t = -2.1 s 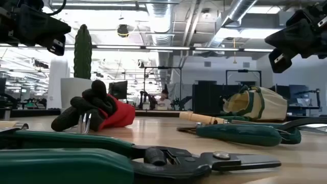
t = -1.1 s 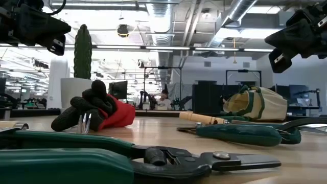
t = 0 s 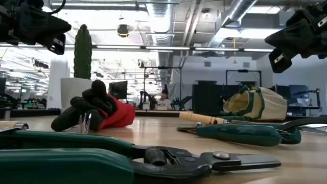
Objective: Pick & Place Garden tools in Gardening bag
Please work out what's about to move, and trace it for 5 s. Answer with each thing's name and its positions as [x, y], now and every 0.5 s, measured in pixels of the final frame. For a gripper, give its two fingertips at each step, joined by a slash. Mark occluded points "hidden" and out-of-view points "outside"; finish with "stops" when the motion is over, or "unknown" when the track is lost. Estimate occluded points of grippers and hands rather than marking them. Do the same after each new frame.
robot's left gripper: [70, 27]/[69, 26] [71, 26]/[69, 25] [71, 25]/[69, 24] [71, 23]/[70, 22] [71, 22]/[70, 21] [71, 22]/[70, 20] [71, 19]/[70, 17] [70, 2]/outside outside outside outside
robot's right gripper: [265, 41]/[265, 41] [265, 41]/[265, 41] [265, 41]/[265, 41] [265, 41]/[265, 41] [265, 40]/[265, 41] [265, 38]/[265, 38] [265, 36]/[265, 36] [268, 10]/[268, 10] outside stops

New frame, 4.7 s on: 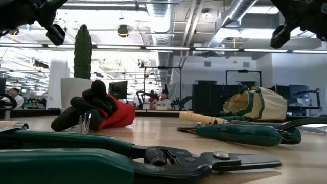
robot's left gripper: outside outside outside outside [106, 1]/outside [110, 12]/[111, 10] [111, 16]/[111, 15] [110, 19]/[111, 18] [111, 22]/[112, 21] stops
robot's right gripper: outside outside [258, 8]/[258, 8] [244, 11]/[244, 11] [229, 35]/[229, 35] [227, 50]/[227, 50] [239, 67]/[239, 67] [240, 78]/[240, 78] [241, 80]/[241, 80] [240, 80]/[240, 80] [241, 82]/[245, 83]

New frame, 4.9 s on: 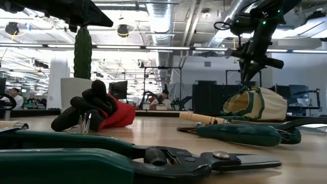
beige and green gardening bag: [257, 104] [258, 106] [258, 107] [258, 106] [258, 106] [258, 106] [257, 106] [250, 105] [210, 91] [181, 83] [168, 82]
robot's right gripper: [242, 82]/[245, 82] [240, 95]/[246, 96] [239, 98]/[244, 98] [244, 94]/[249, 94] [241, 94]/[246, 94] [243, 98]/[248, 97] [243, 97]/[243, 97] [240, 94]/[240, 94] [214, 65]/[214, 65] [193, 40]/[193, 40] [188, 38]/[188, 38]

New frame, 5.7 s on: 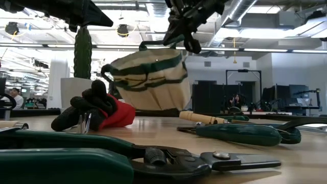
beige and green gardening bag: [151, 81] [153, 88] [156, 91] [159, 92] [161, 93] [161, 93] [161, 93] [161, 93] [161, 93] [158, 93] [154, 94]
robot's right gripper: [163, 44]/[163, 44] [167, 58]/[167, 58] [169, 59]/[171, 62] [173, 64]/[178, 69] [188, 67]/[192, 69] [194, 59]/[194, 59] [204, 60]/[204, 60] [203, 73]/[203, 73] [197, 82]/[197, 82] [189, 92]/[189, 92] [188, 91]/[188, 91]

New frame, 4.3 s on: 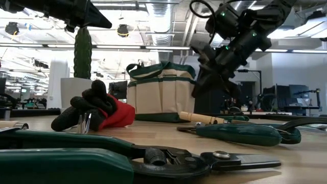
beige and green gardening bag: [161, 93] [154, 94] stops
robot's left gripper: [111, 25]/[111, 24] [111, 25]/[111, 25] [111, 25]/[111, 25] [111, 25]/[111, 25] [111, 25]/[111, 25] [111, 25]/[111, 25] [114, 29]/[115, 28] [130, 36]/[130, 36] [145, 49]/[145, 49] [141, 65]/[141, 65] [139, 73]/[139, 73]
robot's right gripper: [192, 95]/[192, 95] [187, 91]/[187, 91] [188, 91]/[188, 91] [188, 89]/[188, 89] [187, 85]/[187, 85] [187, 84]/[187, 84] [187, 81]/[187, 81] [180, 45]/[180, 45] [170, 50]/[170, 50] [162, 62]/[162, 62] [163, 64]/[163, 64]

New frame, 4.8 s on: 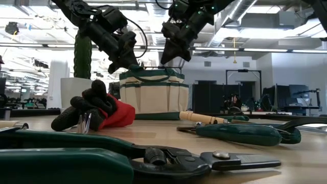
robot's left gripper: [140, 72]/[140, 72] [138, 73]/[138, 73] [137, 75]/[137, 75] [135, 87]/[135, 87] [135, 73]/[135, 72] [134, 60]/[134, 60] [129, 36]/[129, 36] [118, 43]/[118, 43] [120, 32]/[120, 31] [121, 21]/[121, 21] [122, 12]/[122, 12]
robot's right gripper: [161, 63]/[161, 63] [163, 65]/[163, 65] [161, 77]/[161, 77] [165, 77]/[165, 77] [164, 77]/[164, 77] [158, 64]/[158, 64] [152, 48]/[152, 48] [163, 37]/[163, 37] [188, 32]/[188, 32] [198, 30]/[198, 30] [198, 25]/[198, 25]

